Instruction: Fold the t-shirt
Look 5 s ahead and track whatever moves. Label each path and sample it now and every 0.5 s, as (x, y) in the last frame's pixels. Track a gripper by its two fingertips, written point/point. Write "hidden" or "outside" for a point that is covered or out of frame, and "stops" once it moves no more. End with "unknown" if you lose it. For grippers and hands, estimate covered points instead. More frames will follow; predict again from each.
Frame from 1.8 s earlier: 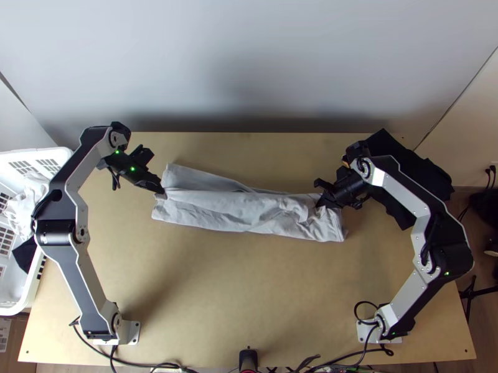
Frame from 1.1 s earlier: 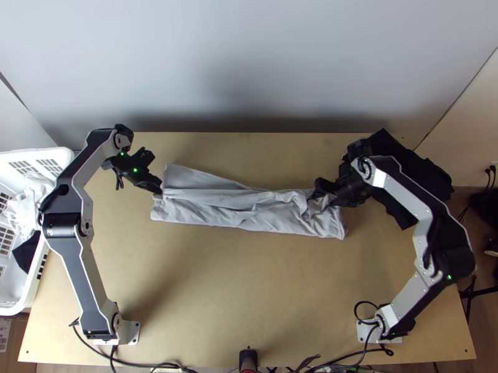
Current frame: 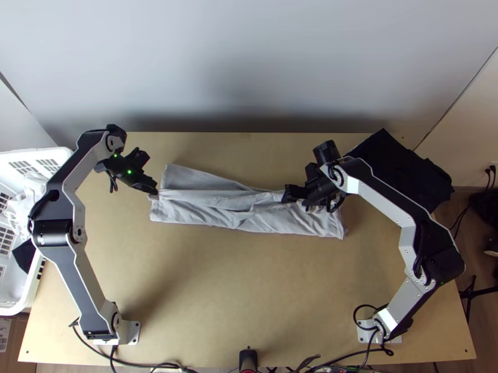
robot's left gripper: (155, 196)/(155, 196) (162, 194)/(165, 195) (155, 175)/(170, 180) (126, 188)/(144, 189) (144, 199)/(159, 197) (155, 195)/(167, 193) (152, 193)/(165, 192) (154, 194)/(167, 194) (173, 186)/(175, 185) (177, 176)/(177, 176) (185, 164)/(186, 164)
robot's right gripper: (279, 202)/(301, 204) (282, 195)/(305, 195) (272, 198)/(296, 197) (228, 203)/(251, 202) (219, 203)/(241, 205) (225, 206)/(247, 209) (227, 207)/(248, 210) (227, 207)/(249, 209) (228, 207)/(250, 210) (231, 202)/(253, 206) (233, 199)/(254, 203)

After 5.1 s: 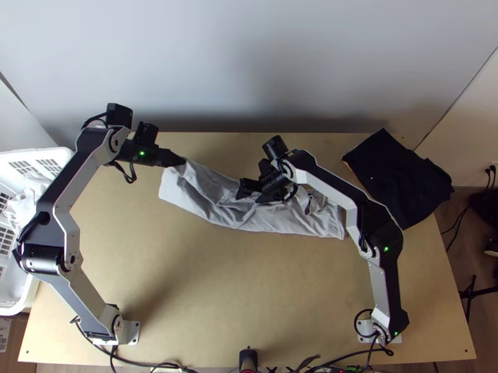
light grey t-shirt: (250, 203) (247, 204) (247, 204) (244, 204) (244, 204) (244, 204) (245, 204) (246, 202) (246, 199) (253, 199) (264, 202)
robot's left gripper: (184, 165)/(184, 165) (171, 177)/(171, 177) (166, 187)/(179, 187) (150, 177)/(166, 178) (144, 188)/(160, 187) (159, 191)/(172, 190) (171, 190)/(180, 190) (178, 180)/(179, 180) (179, 168)/(179, 168) (191, 163)/(192, 163) (233, 170)/(234, 171)
robot's right gripper: (233, 199)/(255, 202) (234, 200)/(256, 203) (234, 201)/(256, 204) (218, 202)/(240, 202) (204, 214)/(226, 212) (204, 213)/(225, 211) (206, 212)/(227, 210) (210, 206)/(231, 204) (219, 199)/(240, 199) (240, 164)/(261, 166) (277, 153)/(297, 158)

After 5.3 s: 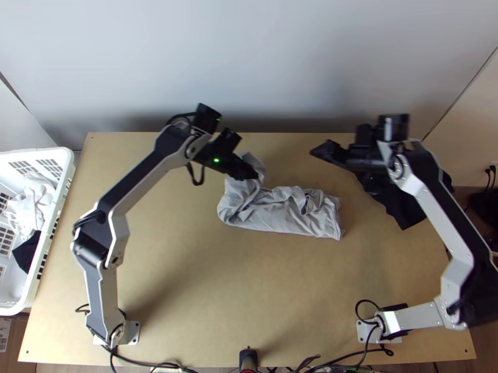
light grey t-shirt: (272, 204) (282, 206) (290, 209) stops
robot's left gripper: (257, 179)/(258, 179) (292, 197)/(293, 198) (317, 212)/(319, 214) (322, 195)/(333, 210) (267, 174)/(280, 187) (244, 183)/(256, 199) (240, 179)/(253, 195) (240, 178)/(253, 194) (242, 179)/(255, 195) (241, 176)/(254, 192) (234, 177)/(248, 192)
robot's right gripper: (306, 152)/(325, 159) (335, 159)/(353, 169) (344, 179)/(363, 190) (345, 187)/(364, 197) (308, 197)/(327, 204) (278, 191)/(297, 197) (301, 179)/(321, 184) (312, 174)/(336, 179) (286, 196)/(309, 204) (325, 200)/(353, 198) (323, 189)/(351, 193)

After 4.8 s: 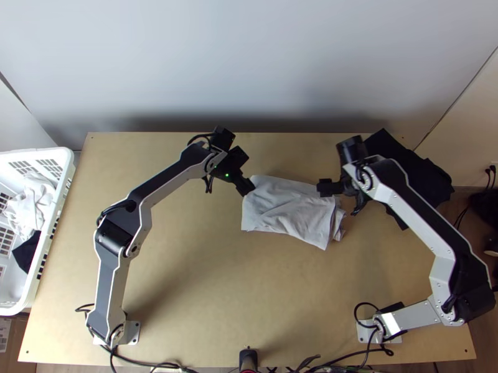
light grey t-shirt: (293, 210) (293, 210) (293, 210) (293, 210) (293, 210) (292, 210) (291, 211) (290, 203) (296, 175) (302, 141) (330, 128)
robot's left gripper: (241, 175)/(254, 191) (225, 186)/(240, 195) (226, 188)/(240, 194) (249, 186)/(262, 197) (281, 203)/(292, 218) (283, 204)/(294, 221) (282, 201)/(294, 217) (278, 194)/(290, 209) (272, 188)/(285, 203) (253, 172)/(268, 189) (237, 170)/(252, 188)
robot's right gripper: (326, 189)/(355, 187) (309, 188)/(333, 196) (338, 189)/(352, 206) (348, 203)/(356, 221) (343, 206)/(350, 223) (329, 201)/(336, 217) (310, 206)/(319, 220) (314, 202)/(316, 204) (304, 170)/(307, 169) (316, 127)/(320, 126) (354, 113)/(357, 114)

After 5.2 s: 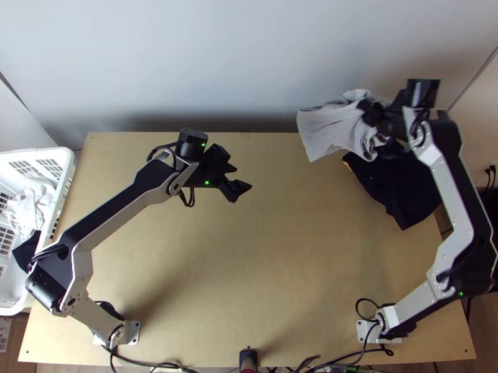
light grey t-shirt: (344, 125) (375, 119) (376, 116) (378, 114) (385, 130) (395, 148) (407, 162) (413, 168) stops
robot's right gripper: (361, 114)/(364, 116) (393, 107)/(394, 111) (399, 114)/(399, 118) (394, 95)/(395, 98) (400, 115)/(402, 119) (414, 147)/(416, 150) (431, 179)/(432, 182) (432, 191)/(436, 198) (437, 156)/(451, 180) (427, 128)/(439, 154) (414, 135)/(423, 159)

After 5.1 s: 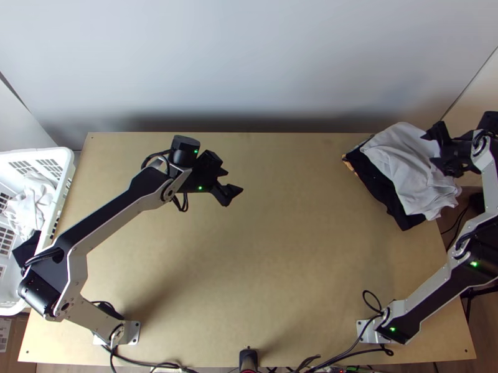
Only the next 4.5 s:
robot's left gripper: (227, 175)/(243, 193) (226, 174)/(242, 192) (223, 176)/(239, 193) (222, 175)/(238, 192) (223, 174)/(239, 192) (225, 177)/(241, 193) (222, 174)/(238, 191) (219, 174)/(235, 191) (217, 175)/(234, 192) (211, 176)/(227, 193)
robot's right gripper: (418, 134)/(428, 158) (434, 127)/(451, 148) (421, 152)/(430, 179) (420, 162)/(428, 188) (449, 125)/(463, 147) (412, 117)/(424, 139) (370, 147)/(385, 166) (366, 151)/(382, 169) (391, 129)/(416, 141) (392, 149)/(418, 157)

